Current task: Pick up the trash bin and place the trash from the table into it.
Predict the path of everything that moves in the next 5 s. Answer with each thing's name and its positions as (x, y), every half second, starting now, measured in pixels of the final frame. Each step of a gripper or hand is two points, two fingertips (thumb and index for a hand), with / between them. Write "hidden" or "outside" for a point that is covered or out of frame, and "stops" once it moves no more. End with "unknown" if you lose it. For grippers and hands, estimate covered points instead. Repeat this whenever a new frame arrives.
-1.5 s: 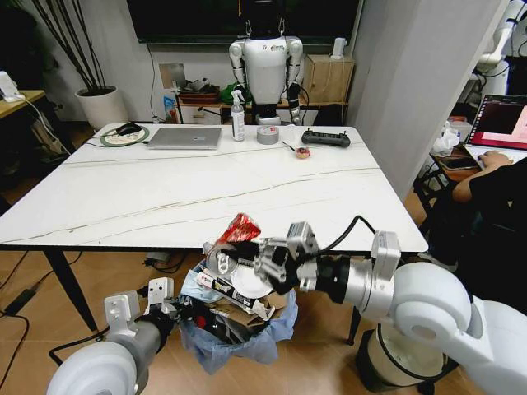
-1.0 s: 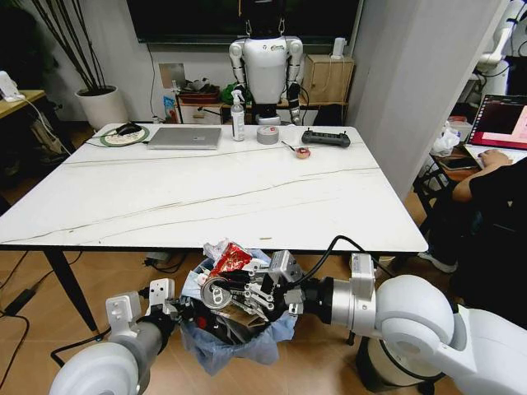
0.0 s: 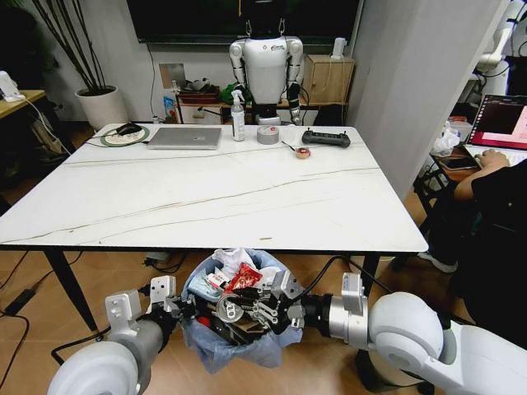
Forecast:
crushed red soda can: (239, 293) (232, 295) (226, 298) (220, 300) (218, 301) (217, 301) (216, 301) (215, 301) (214, 301) stops
person's hand: (496, 152)/(484, 151) (496, 152)/(484, 151) (496, 152)/(484, 151) (496, 152)/(484, 151) (496, 152)/(484, 151) (496, 152)/(484, 151) (497, 150)/(486, 149) (501, 146)/(490, 144) (505, 141)/(494, 139) (509, 136)/(497, 134) (512, 131)/(501, 129)
robot's left gripper: (196, 291)/(197, 291) (197, 292)/(198, 292) (196, 293)/(196, 293) (193, 298)/(194, 298) (191, 297)/(191, 297) (190, 296)/(191, 296) (189, 295)/(190, 294) (189, 294)/(190, 294) (187, 294)/(187, 294) (186, 296)/(187, 296) (183, 300)/(184, 299)
robot's right gripper: (235, 296)/(234, 299) (240, 296)/(236, 302) (253, 270)/(237, 298) (287, 208)/(255, 226) (354, 194)/(317, 199) (381, 237)/(341, 236) (394, 246)/(352, 243) (392, 252)/(350, 249) (389, 255)/(348, 252) (387, 256)/(347, 253) (385, 260)/(345, 256)

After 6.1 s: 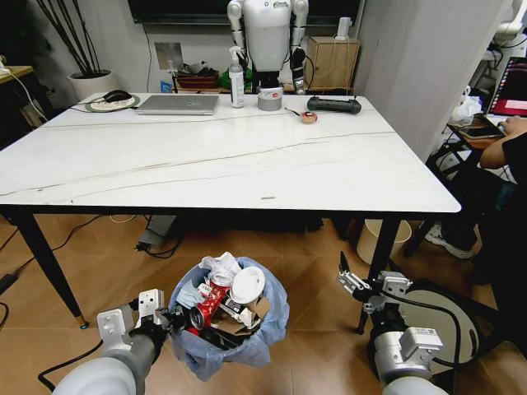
trash bin with blue liner: (229, 317) (229, 317) (229, 317) (226, 317) (221, 318) (215, 322) (208, 330) (201, 339) stops
crushed red soda can: (209, 304) (209, 304) (209, 304) (207, 305) (203, 305) (198, 309) (191, 318) (185, 328) stops
person's hand: (519, 119)/(508, 118) (521, 114)/(511, 114) (524, 109)/(514, 109) (525, 104)/(516, 105) (525, 100)/(518, 100) (525, 95)/(521, 95) outside outside outside outside outside
robot's left gripper: (182, 303)/(183, 302) (183, 302)/(184, 302) (183, 302)/(184, 302) (179, 303)/(180, 303) (176, 304)/(177, 304) (171, 310)/(171, 310) (163, 322)/(164, 322) (160, 330)/(160, 329) stops
robot's right gripper: (385, 260)/(345, 255) (384, 261)/(344, 256) (381, 262)/(342, 258) (380, 262)/(341, 257) (380, 262)/(341, 258) (379, 263)/(340, 259) (375, 262)/(336, 258) stops

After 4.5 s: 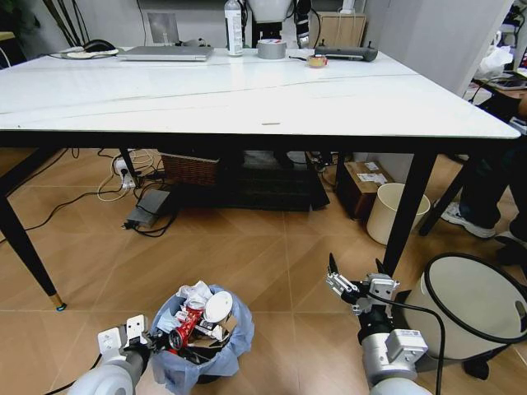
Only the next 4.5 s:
trash bin with blue liner: (203, 338) (199, 338) (196, 337) (194, 335) (192, 332) stops
crushed red soda can: (186, 328) (184, 327) (181, 326) (179, 324) (178, 321) stops
robot's left gripper: (161, 330)/(162, 329) (158, 328)/(158, 328) (157, 328)/(157, 328) (155, 329)/(156, 329) (149, 330)/(161, 325) (135, 328)/(165, 317) (123, 317)/(156, 307) (129, 269)/(165, 268) (125, 254)/(164, 258) (124, 254)/(163, 259)

